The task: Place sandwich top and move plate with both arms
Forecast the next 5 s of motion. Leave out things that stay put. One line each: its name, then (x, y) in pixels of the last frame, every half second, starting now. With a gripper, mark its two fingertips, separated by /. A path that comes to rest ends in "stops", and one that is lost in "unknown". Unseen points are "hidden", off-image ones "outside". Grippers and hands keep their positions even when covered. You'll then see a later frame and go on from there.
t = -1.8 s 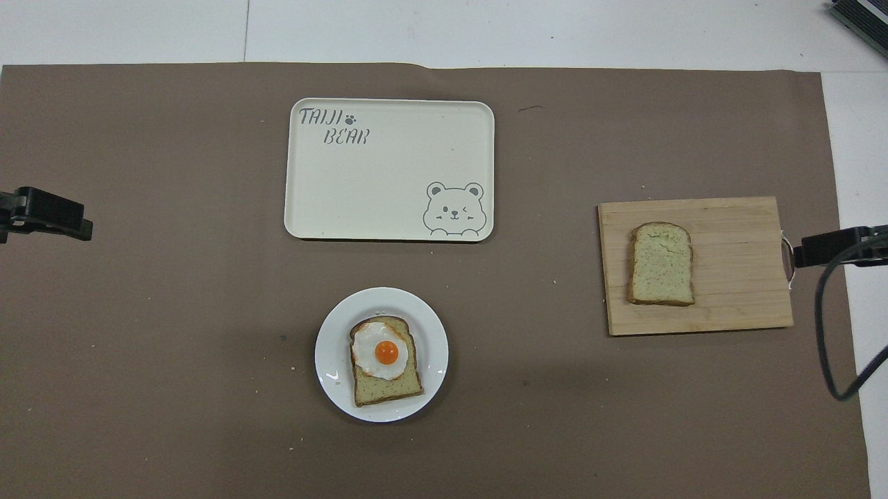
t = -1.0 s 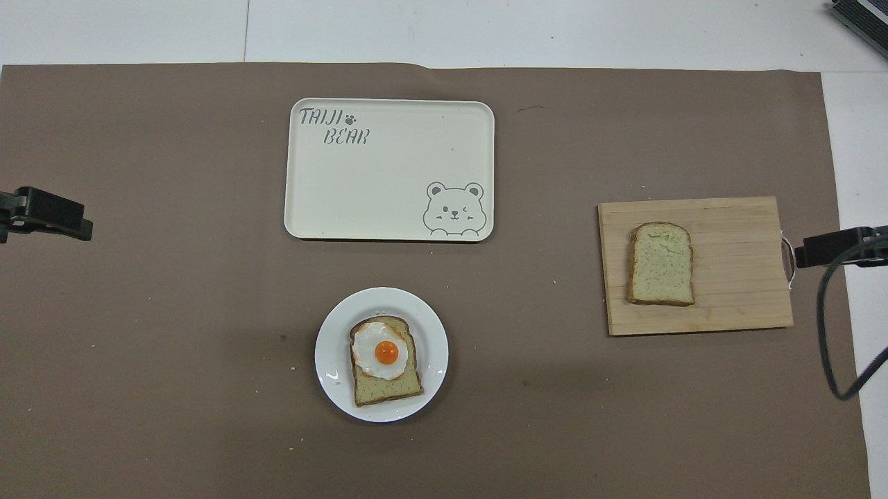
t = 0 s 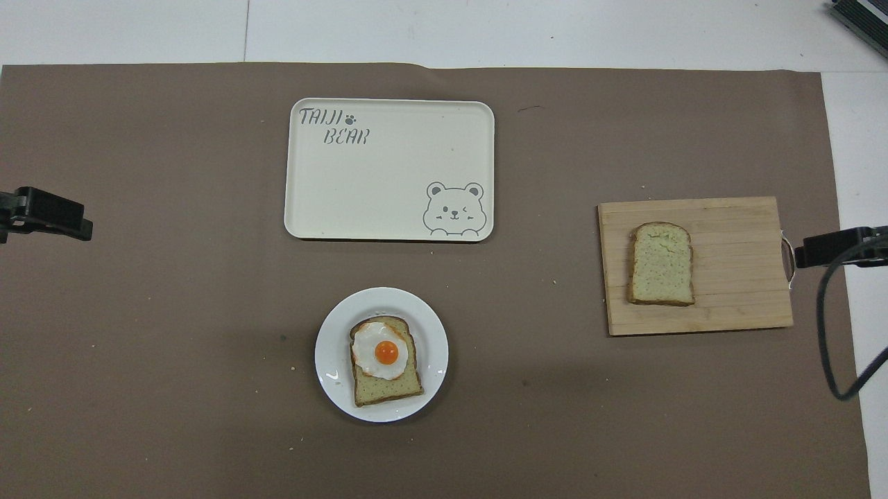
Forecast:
robot's right gripper: (886, 254)/(804, 257) (886, 254)/(804, 257) (883, 253)/(801, 256) (845, 233)/(770, 239) (770, 202)/(710, 209) (730, 209)/(680, 217) (713, 237)/(668, 245) (704, 245)/(662, 251) (693, 248)/(665, 251) (681, 248)/(673, 249) (679, 247)/(675, 247)

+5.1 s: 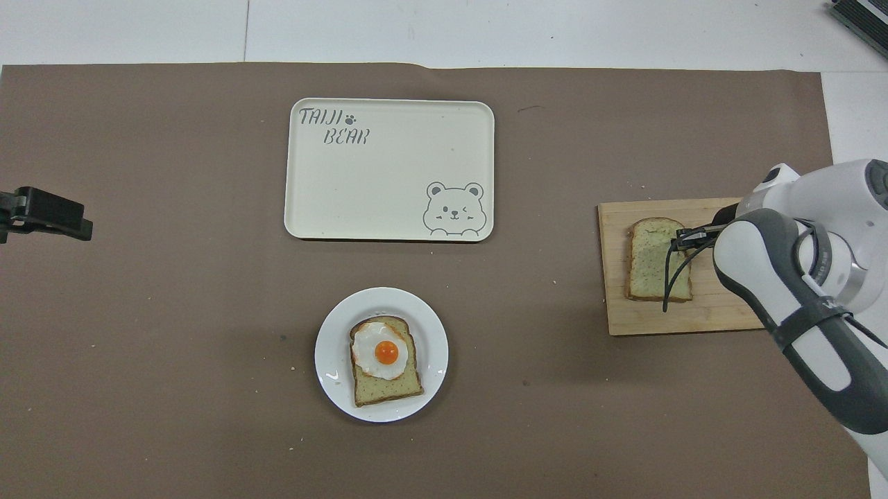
plain bread slice: (659, 259) (663, 256) (603, 271) (527, 293) (446, 316) (383, 343) (368, 350) (375, 347) stops
robot's right gripper: (679, 245)/(674, 245) (686, 239)/(681, 239) (642, 249)/(637, 250) (552, 273)/(547, 274) (470, 296)/(465, 297) (409, 321)/(403, 322) (389, 330)/(383, 331) (400, 328)/(395, 329) (405, 327)/(392, 328) (443, 304)/(394, 309) (504, 254)/(452, 260)

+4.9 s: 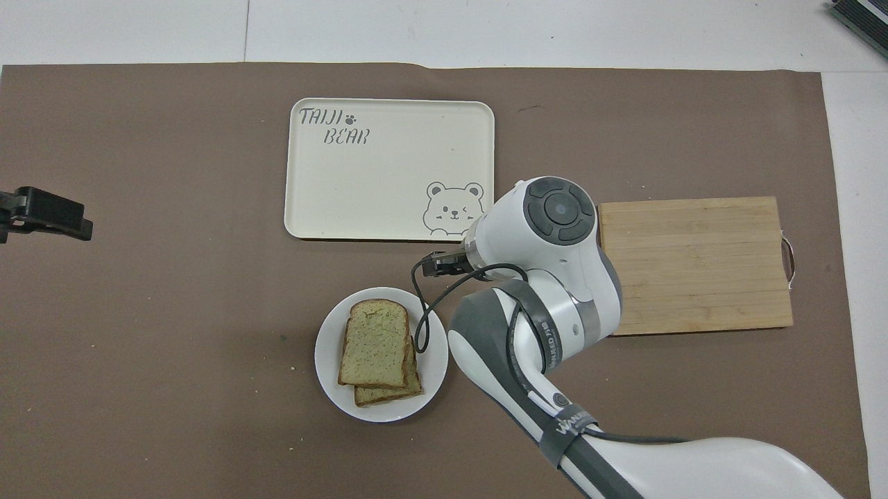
robot's left gripper: (82, 231)/(2, 236) (82, 231)/(2, 236) (82, 231)/(2, 236) (82, 231)/(2, 236) (82, 231)/(2, 236) (82, 231)/(2, 236) (82, 231)/(2, 236) (100, 241)/(24, 246) (168, 256)/(108, 260) (210, 270)/(161, 279) (231, 283)/(186, 287)
robot's right gripper: (491, 263)/(440, 268) (563, 224)/(507, 228) (608, 211)/(547, 215) (682, 201)/(612, 200) (730, 204)/(655, 198) (810, 208)/(730, 194) outside/(806, 222) outside/(816, 243) (873, 258)/(790, 249) (862, 255)/(782, 245) (863, 252)/(782, 242)

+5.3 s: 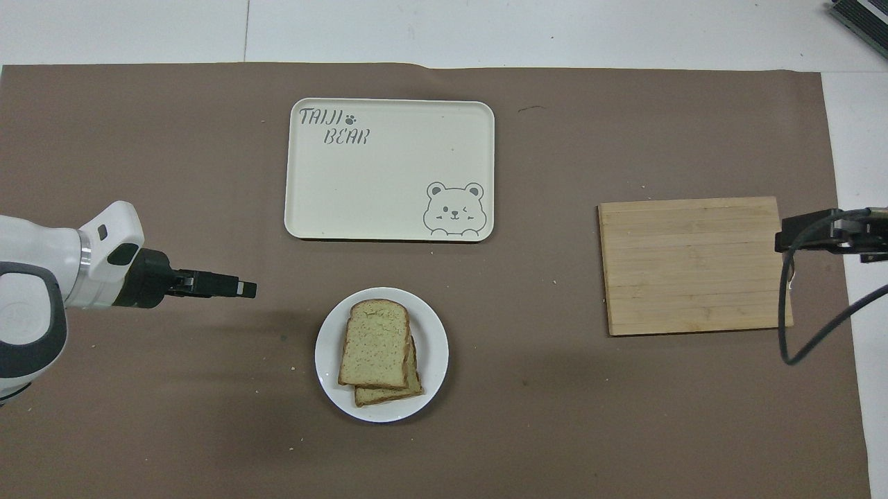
plain bread slice: (375, 344) (375, 344) (375, 344) (375, 344) (375, 344) (378, 343) (378, 325) (369, 289) (359, 230) (364, 205) (375, 185)
round white plate: (382, 353) (382, 353) (382, 353) (382, 353) (382, 354) (384, 353) (382, 337) (373, 300) (364, 243) (369, 217) (378, 197)
bread slice with fried egg: (386, 360) (386, 360) (386, 360) (386, 360) (386, 361) (388, 359) (386, 344) (379, 309) (370, 251) (375, 225) (384, 204)
robot's left gripper: (249, 288)/(212, 289) (283, 307)/(257, 305) (313, 339)/(294, 336) (334, 348)/(320, 345) (330, 348)/(328, 348) (329, 348)/(329, 348) (326, 332)/(325, 332) (310, 291)/(309, 291) (303, 239)/(302, 239) (316, 209)/(316, 209) (325, 187)/(324, 188)

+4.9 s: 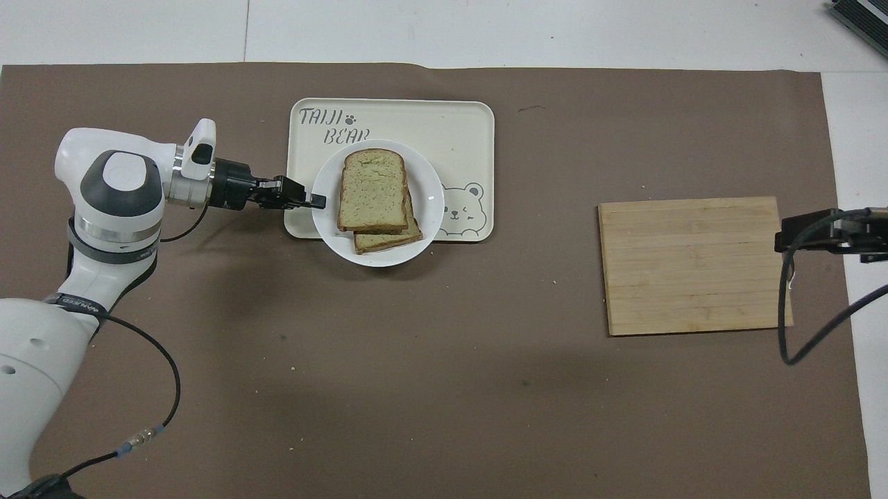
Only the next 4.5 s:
plain bread slice: (373, 190) (380, 162) stops
round white plate: (377, 202) (383, 174) (388, 168) stops
bread slice with fried egg: (383, 209) (390, 181) (393, 175) stops
robot's left gripper: (326, 192)/(325, 192) (330, 175)/(329, 176) (330, 160)/(321, 168) (301, 131)/(279, 153) (244, 133)/(201, 153) (181, 150)/(122, 163) (136, 196)/(64, 196) (112, 227)/(35, 224) (103, 240)/(24, 235) (107, 233)/(29, 228)

